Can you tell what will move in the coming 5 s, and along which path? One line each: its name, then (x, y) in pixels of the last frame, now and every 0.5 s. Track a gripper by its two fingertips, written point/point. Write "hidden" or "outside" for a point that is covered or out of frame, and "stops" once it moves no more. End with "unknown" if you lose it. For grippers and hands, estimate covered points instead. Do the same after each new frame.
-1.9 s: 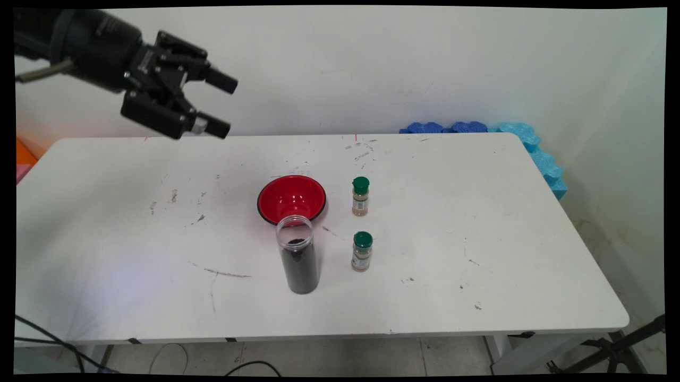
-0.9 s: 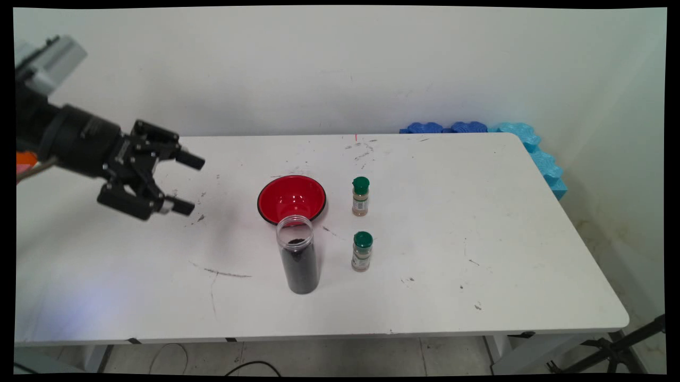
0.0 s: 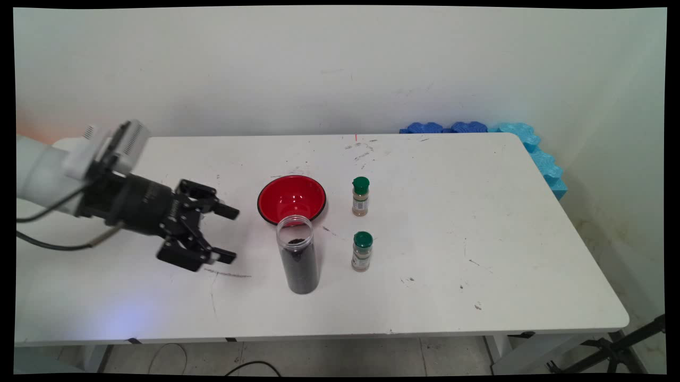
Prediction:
clear bottle of black grains: (299, 256) (299, 256) (299, 256) (300, 258) (301, 259) (296, 245) (288, 215) (283, 197) (284, 193) (281, 197) (278, 208)
black robot gripper: (238, 214)/(235, 258) (262, 220)/(260, 262) (286, 227)/(285, 266) (298, 234)/(299, 267) (300, 236)/(301, 267) (295, 222)/(295, 255) (286, 189)/(285, 222) (281, 172)/(284, 199) (283, 170)/(289, 186) (282, 178)/(290, 184) (275, 191)/(289, 190)

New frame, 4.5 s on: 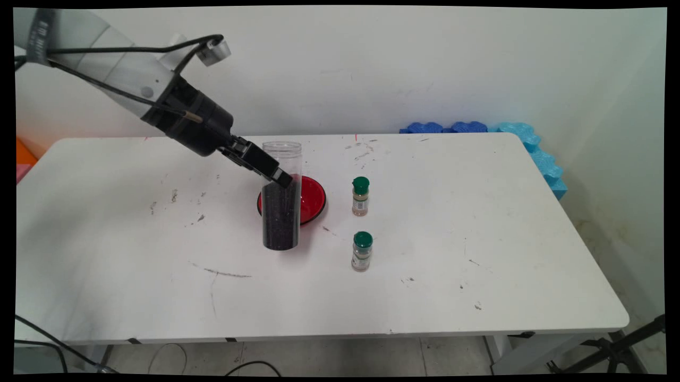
clear bottle of black grains: (282, 196) (278, 207) (279, 212) (282, 218) (290, 223) (298, 224) (304, 222) (309, 218) (313, 214) (317, 208) (321, 202)
black robot gripper: (283, 177)/(290, 184) (275, 190)/(289, 190) (271, 198)/(290, 193) (269, 205)/(292, 196) (271, 214)/(298, 199) (276, 216)/(304, 199) (282, 216)/(310, 195) (287, 215)/(314, 192) (291, 213)/(315, 188) (295, 211)/(317, 185) (299, 206)/(319, 180)

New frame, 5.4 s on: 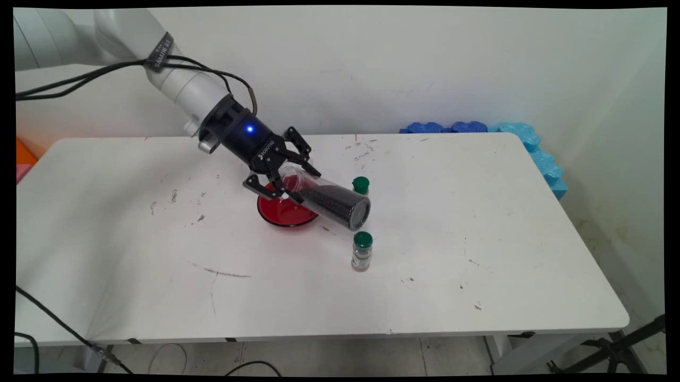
clear bottle of black grains: (324, 197) (324, 191) (324, 185) (323, 182) (325, 178) (330, 174) (333, 170) (331, 169) (330, 169) (324, 175) (318, 180)
black robot gripper: (302, 202)/(320, 176) (301, 196)/(317, 171) (301, 191)/(316, 166) (301, 187)/(315, 163) (303, 185)/(316, 161) (307, 181)/(319, 158) (310, 178)/(321, 155) (310, 178)/(320, 154) (308, 177)/(319, 153) (302, 181)/(316, 156) (296, 186)/(313, 159)

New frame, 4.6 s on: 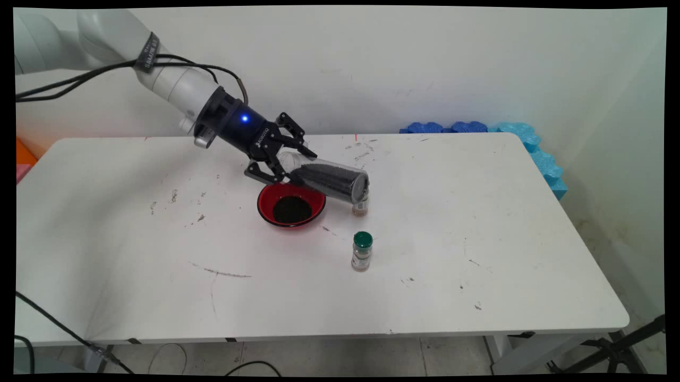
clear bottle of black grains: (323, 176) (317, 181) (308, 186) (298, 190) (292, 188) (291, 184) (291, 179) (294, 172) (296, 168) stops
black robot gripper: (301, 183)/(316, 157) (295, 186)/(313, 159) (286, 190)/(307, 162) (276, 189)/(299, 162) (270, 184)/(294, 160) (273, 176)/(295, 159) (277, 167)/(296, 157) (286, 156)/(297, 157) (292, 147)/(297, 160) (295, 142)/(297, 164) (297, 138)/(297, 167)

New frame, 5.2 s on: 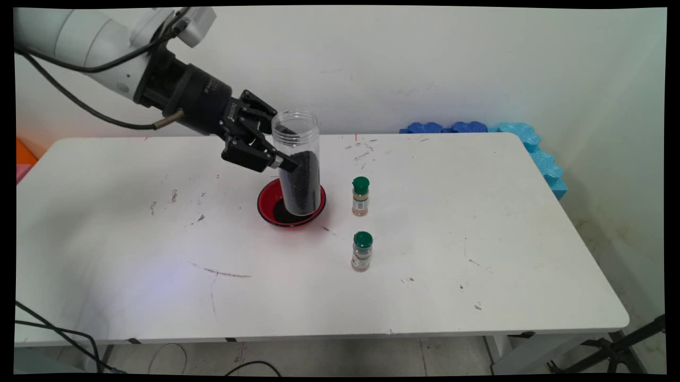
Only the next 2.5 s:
clear bottle of black grains: (299, 164) (298, 164) (298, 166) (297, 179) (294, 199) (292, 218)
black robot gripper: (297, 136)/(296, 169) (297, 135)/(296, 169) (298, 138)/(296, 172) (297, 153)/(295, 186) (294, 175)/(293, 206) (292, 197)/(291, 226)

